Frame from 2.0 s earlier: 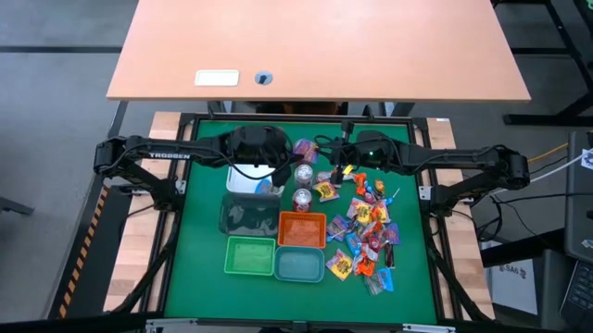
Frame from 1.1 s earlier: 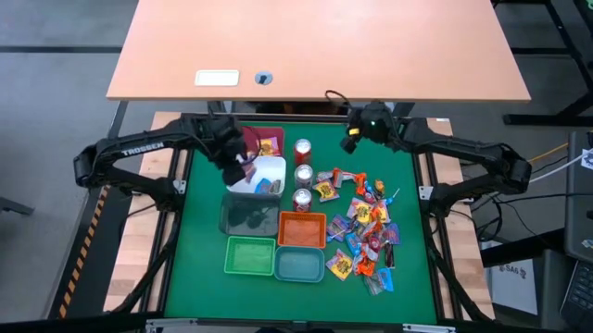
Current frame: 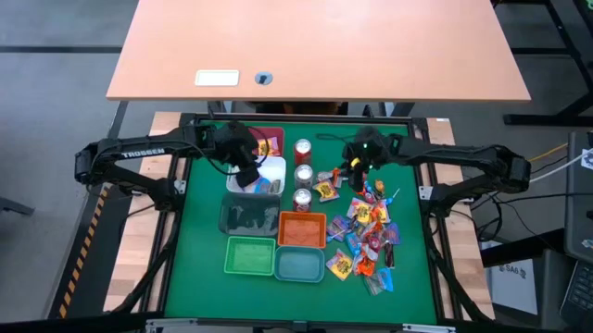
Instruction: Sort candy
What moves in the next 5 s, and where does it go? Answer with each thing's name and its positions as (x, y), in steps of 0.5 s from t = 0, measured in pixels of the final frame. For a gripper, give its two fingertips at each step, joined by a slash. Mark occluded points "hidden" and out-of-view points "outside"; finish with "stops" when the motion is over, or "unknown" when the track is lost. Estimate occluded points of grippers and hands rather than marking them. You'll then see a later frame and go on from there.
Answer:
robot's left gripper: (258, 160)/(260, 166) (262, 162)/(264, 169) (263, 165)/(265, 172) (263, 165)/(265, 172) (263, 165)/(265, 172) (263, 165)/(265, 172) (263, 165)/(265, 172) (263, 165)/(265, 172) (261, 165)/(263, 172) (255, 170)/(256, 177) (263, 175)/(263, 181)
robot's right gripper: (337, 179)/(338, 172) (334, 198)/(334, 190) (334, 202)/(335, 195) (334, 199)/(335, 192) (331, 202)/(331, 194) (331, 199)/(331, 198) (337, 198)/(337, 198) (344, 195)/(344, 195) (346, 185)/(346, 185) (325, 162)/(325, 162) (283, 140)/(283, 140)

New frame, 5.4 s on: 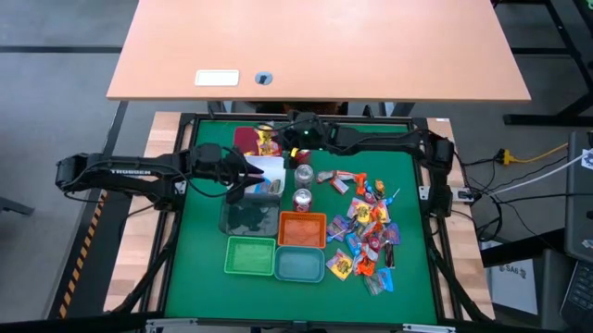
orange candy bar: (339, 185) (339, 185) (339, 185) (339, 185) (339, 185) (339, 185) (339, 185) (339, 185) hidden (320, 172) (282, 193)
robot's right gripper: (271, 140)/(272, 139) (272, 145)/(273, 134) (307, 154)/(307, 142) (346, 175)/(350, 165) (344, 193)/(349, 185) (340, 189)/(345, 181) (339, 194)/(344, 186) (341, 193)/(343, 189) (352, 190)/(354, 186) (322, 177)/(324, 172) (282, 198)/(280, 192)

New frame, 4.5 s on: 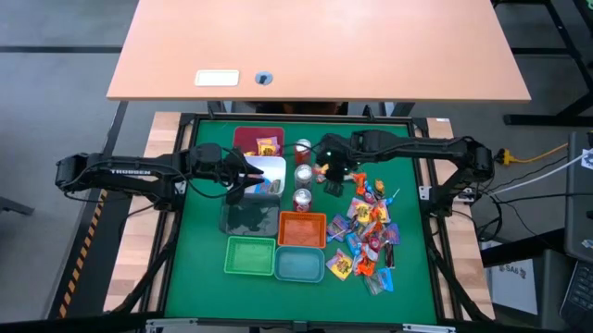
orange candy bar: (320, 172) (282, 193) (274, 205) (267, 216) stops
silver and red candy bar: (346, 176) hidden hidden hidden hidden hidden (346, 176) (346, 176) (344, 173) (333, 162) (308, 151)
robot's left gripper: (263, 174)/(264, 181) (263, 172)/(264, 179) (264, 172)/(264, 179) (264, 172)/(264, 179) (264, 177)/(264, 184) (264, 183)/(264, 191) (264, 185)/(264, 193) (264, 185)/(264, 193) (266, 181)/(265, 188) (270, 175)/(270, 184) (273, 166)/(273, 174)
robot's right gripper: (322, 177)/(324, 172) (282, 198)/(280, 192) (273, 209)/(272, 204) (273, 211)/(270, 199) (308, 188)/(307, 176) (343, 179)/(344, 169) (351, 181)/(353, 172) (351, 183)/(353, 176) (352, 178)/(352, 178) (343, 161)/(343, 160) (311, 158)/(312, 157)

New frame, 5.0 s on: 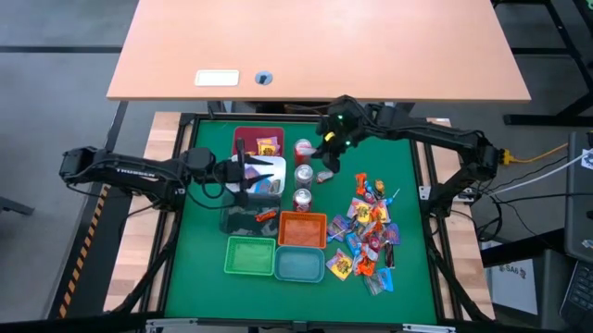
orange candy bar: (266, 216) (266, 216) (266, 216) (266, 216) (266, 216) (266, 216) (266, 216) (266, 216) (254, 210) stops
silver and red candy bar: (308, 151) (301, 169) (297, 187) (294, 197) (292, 201) (292, 201) (284, 202) (264, 209) (272, 222) stops
robot's left gripper: (273, 166)/(273, 174) (280, 169)/(280, 178) (287, 185)/(286, 193) (294, 197)/(292, 205) (293, 199)/(292, 203) (293, 200)/(293, 202) (281, 200)/(280, 203) (258, 205)/(258, 208) (255, 199)/(256, 207) stops
robot's right gripper: (311, 158)/(312, 157) (307, 179)/(307, 178) (305, 200)/(306, 200) (299, 209)/(300, 208) (299, 208)/(299, 207) (298, 209)/(300, 206) (317, 209)/(319, 202) (339, 200)/(341, 191) (341, 208)/(342, 199) (339, 215)/(339, 207) (340, 224)/(340, 215)

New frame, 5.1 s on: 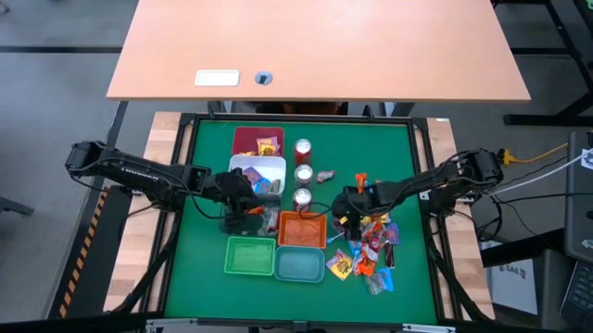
purple candy packet: (342, 225) (342, 224) (341, 219) (334, 204) (314, 184) (283, 170) (270, 167) (264, 167) (262, 170) stops
robot's left gripper: (257, 198)/(257, 207) (262, 195)/(263, 204) (266, 189)/(266, 198) (247, 182)/(246, 191) stops
robot's right gripper: (340, 223)/(340, 215) (339, 219)/(339, 218) (343, 216)/(343, 216) (345, 195)/(345, 195) (315, 174)/(315, 174) (280, 164)/(280, 163) (264, 159)/(264, 159) (262, 161)/(262, 161) (266, 160)/(267, 152) (309, 164)/(310, 156) (334, 180)/(334, 173)

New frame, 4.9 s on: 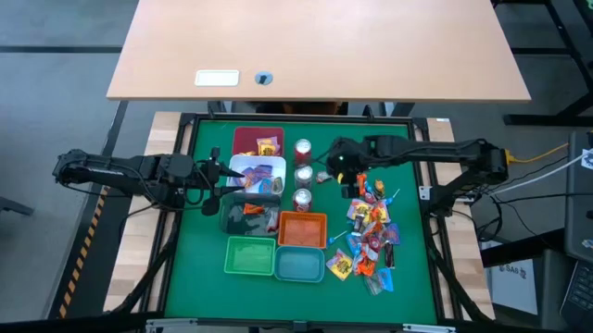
orange and silver wrapped candy: (324, 176) (324, 176) (324, 176) (324, 176) hidden hidden (283, 185) (274, 194) (262, 207) stops
robot's left gripper: (244, 178)/(244, 187) (244, 178)/(244, 187) (244, 178)/(244, 187) (244, 178)/(244, 187) (244, 178)/(244, 187) (244, 180)/(244, 189) (246, 180)/(245, 189) (251, 188)/(250, 198) (250, 197)/(248, 207) stops
robot's right gripper: (335, 179)/(334, 172) (332, 176)/(332, 170) (330, 180)/(330, 174) (329, 179)/(329, 173) (330, 176)/(330, 174) (342, 170)/(342, 168) (302, 176)/(302, 173) (279, 205)/(279, 202) (270, 210)/(268, 203) (294, 212)/(292, 202) (337, 238)/(335, 229)

